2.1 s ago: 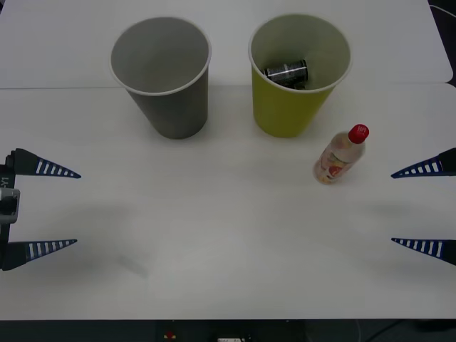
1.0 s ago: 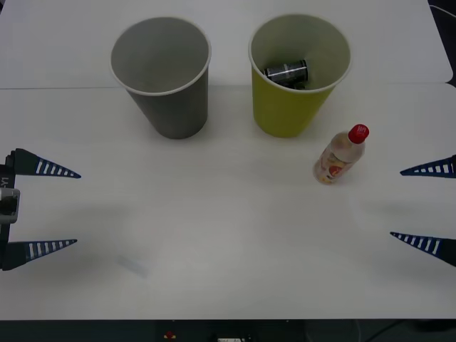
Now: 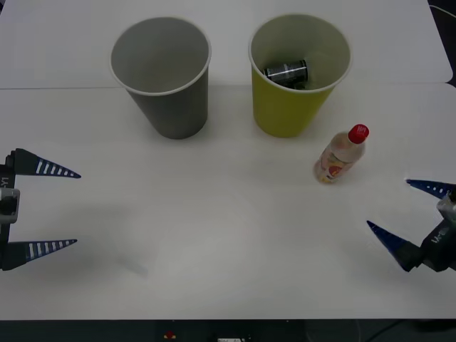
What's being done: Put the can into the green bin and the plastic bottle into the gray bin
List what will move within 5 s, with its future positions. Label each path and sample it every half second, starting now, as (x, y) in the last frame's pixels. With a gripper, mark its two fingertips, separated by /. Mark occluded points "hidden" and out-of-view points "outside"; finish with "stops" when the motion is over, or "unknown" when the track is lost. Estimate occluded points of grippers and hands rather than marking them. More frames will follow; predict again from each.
plastic bottle with red cap: (340, 156) (340, 156) (340, 156) (340, 156) (340, 156) (340, 156) (341, 155) (342, 154) (343, 152) (351, 153) (367, 152)
robot's right gripper: (372, 221)/(409, 184) (370, 206)/(415, 185) (359, 192)/(404, 179) (337, 185)/(379, 170) (327, 178)/(369, 164) (319, 166)/(360, 152) (315, 156)/(355, 142) (324, 152)/(343, 145) (329, 150)/(337, 147) (335, 151)/(344, 148) (352, 154)/(359, 148)

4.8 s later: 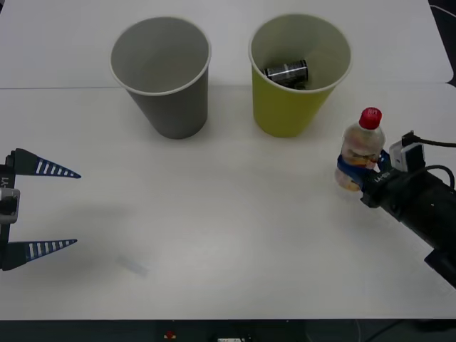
plastic bottle with red cap: (359, 152) (379, 153) (389, 144) (360, 94) (331, 44) (293, 12) (237, 16) (182, 19) (151, 40) (166, 73) (181, 83)
robot's right gripper: (344, 151)/(352, 147) (362, 158)/(369, 151) (374, 158)/(380, 152) (368, 120)/(375, 114) (346, 50)/(352, 43) (259, 1)/outside outside (134, 8)/(142, 0) (131, 16)/(142, 5) (131, 27)/outside (181, 11)/outside

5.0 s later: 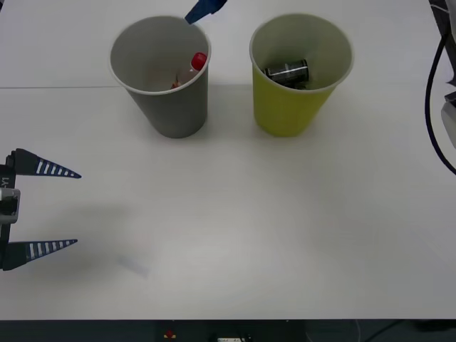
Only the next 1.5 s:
robot's right gripper: (181, 11)/outside (253, 33)/outside (333, 105)/(349, 51) (393, 170)/(395, 108)

